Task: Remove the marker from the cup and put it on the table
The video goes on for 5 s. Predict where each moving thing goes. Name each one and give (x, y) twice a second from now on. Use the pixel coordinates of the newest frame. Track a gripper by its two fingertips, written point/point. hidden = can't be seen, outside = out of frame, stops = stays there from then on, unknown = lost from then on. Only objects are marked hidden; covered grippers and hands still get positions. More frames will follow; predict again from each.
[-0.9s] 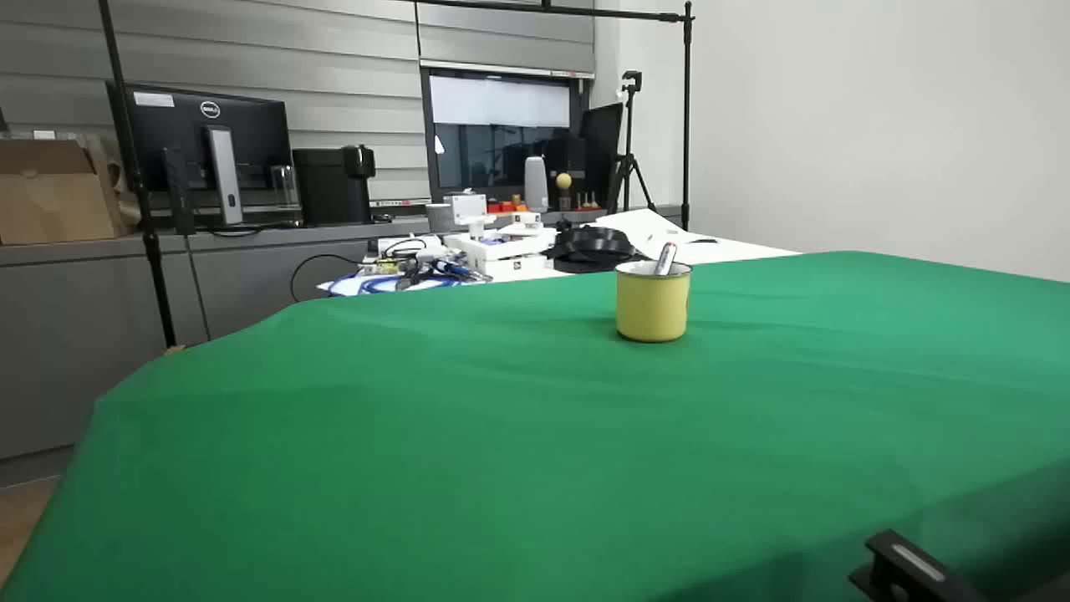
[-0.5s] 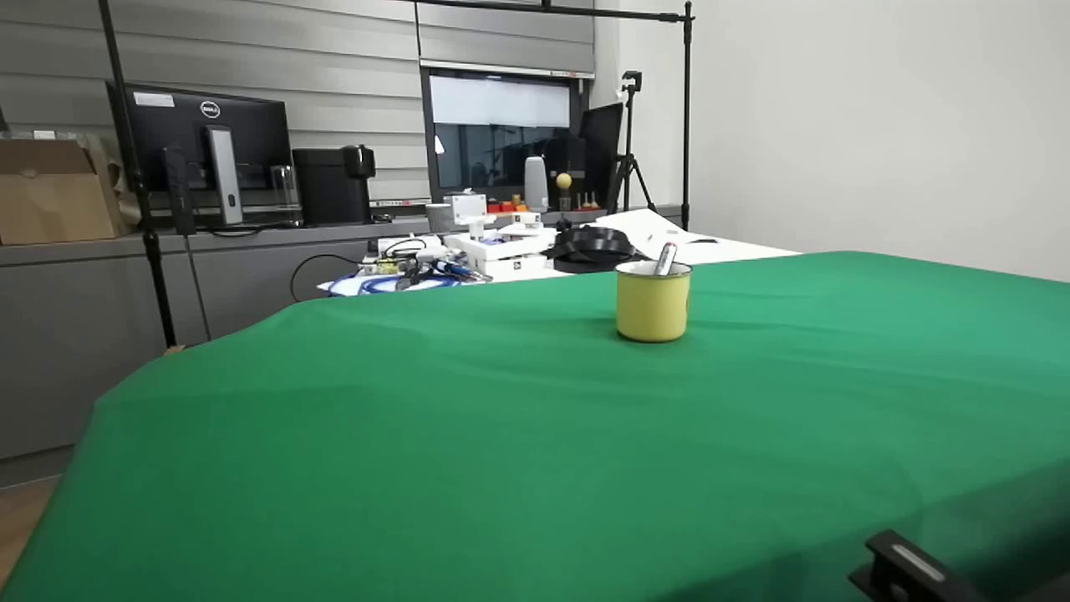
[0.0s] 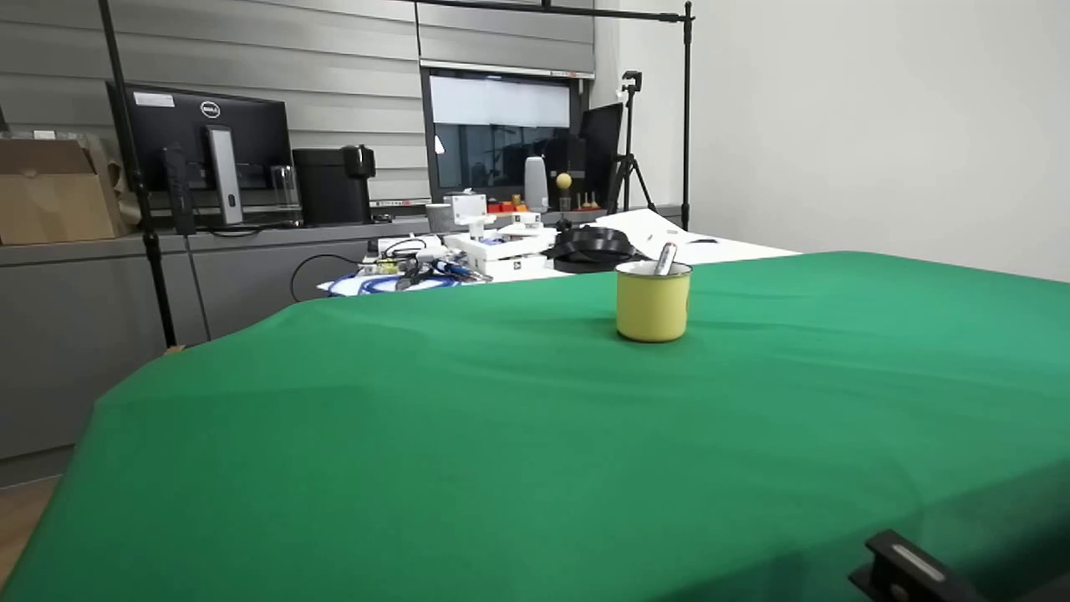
gripper: outside (870, 45)/(772, 51) (823, 100)/(734, 113) (779, 133)/(701, 149) (706, 159)/(642, 168) (702, 158)/(640, 166) (703, 159)/(641, 167) (701, 200)/(646, 198) (713, 236)/(661, 232) (711, 243)/(657, 240) (704, 253)/(651, 249)

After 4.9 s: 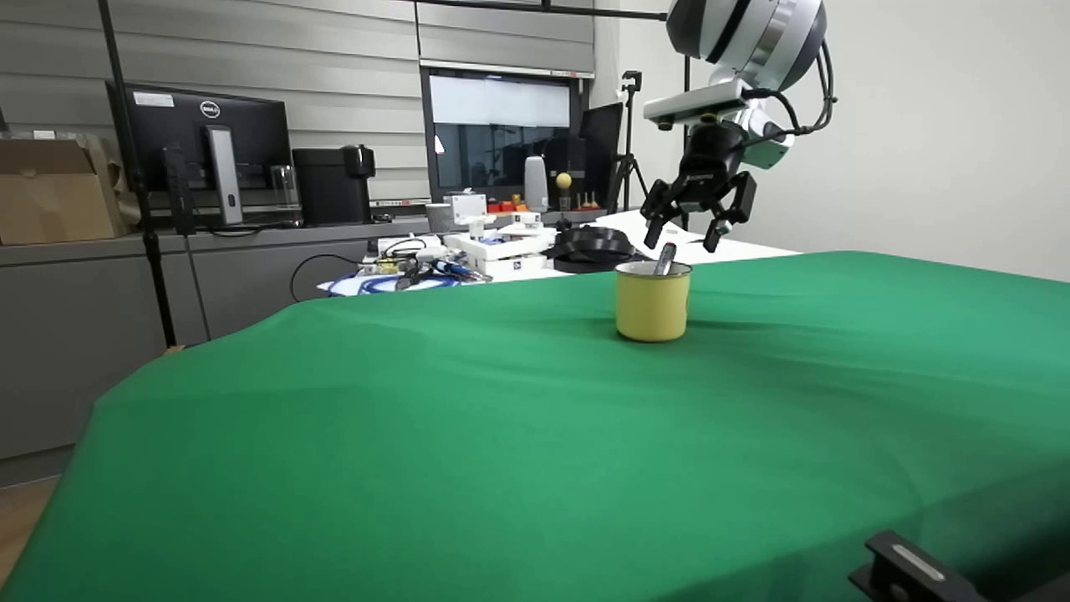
marker with red cap: (654, 289) (652, 287) (647, 278) (647, 233) (669, 189) (715, 224) (758, 266) (764, 290) (749, 302) stops
gripper: (706, 251)/(652, 248) (681, 259)/(653, 257) (665, 247)/(652, 245) (658, 200)/(645, 199) (686, 159)/(673, 159) (765, 187)/(752, 188) (799, 242)/(786, 242) (791, 270)/(778, 269) (773, 300)/(761, 299) (764, 268)/(730, 266) (758, 187)/(704, 188)

